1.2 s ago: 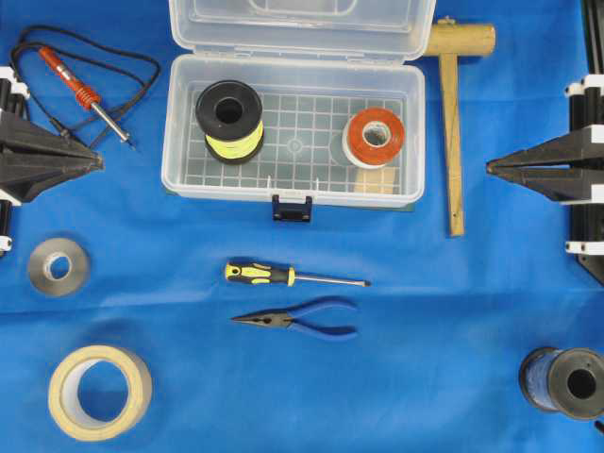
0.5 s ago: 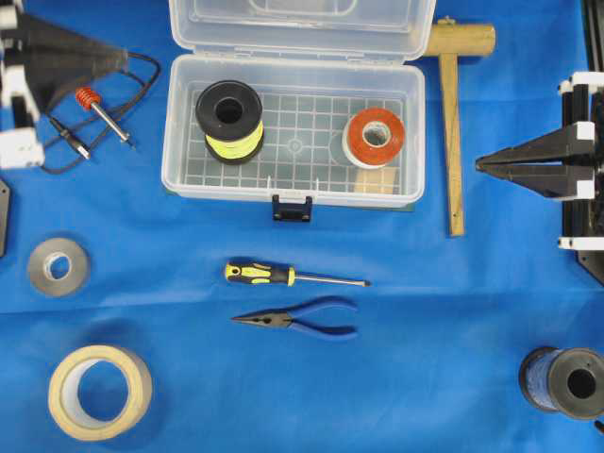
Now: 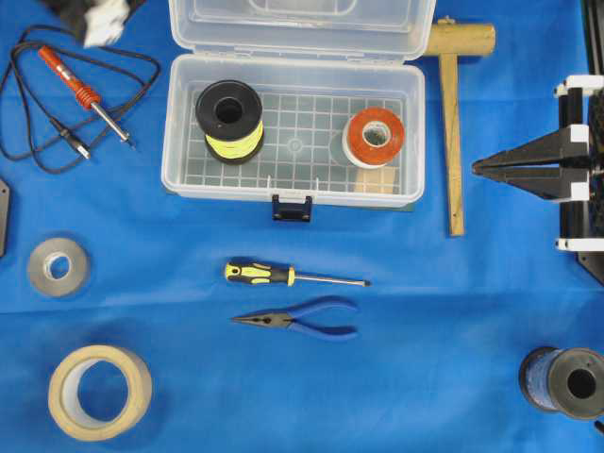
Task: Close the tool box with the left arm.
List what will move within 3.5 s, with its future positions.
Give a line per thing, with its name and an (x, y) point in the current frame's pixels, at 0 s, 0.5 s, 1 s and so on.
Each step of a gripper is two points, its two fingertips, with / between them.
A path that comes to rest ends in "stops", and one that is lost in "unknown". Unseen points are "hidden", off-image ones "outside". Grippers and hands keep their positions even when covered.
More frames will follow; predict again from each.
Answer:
clear plastic tool box lid: (302, 21) (302, 21) (302, 21) (302, 21) (302, 31) (298, 79) (295, 113) (295, 113)
left gripper: outside outside outside outside outside (243, 103)/(243, 164) (204, 114)/(203, 182) (131, 112)/(129, 183)
right gripper: (472, 165)/(472, 171) (466, 167)/(466, 173) (464, 167)/(464, 172) (462, 165)/(462, 170) (462, 161)/(462, 167) (462, 156)/(462, 162) (464, 152)/(464, 157) (466, 150)/(466, 155)

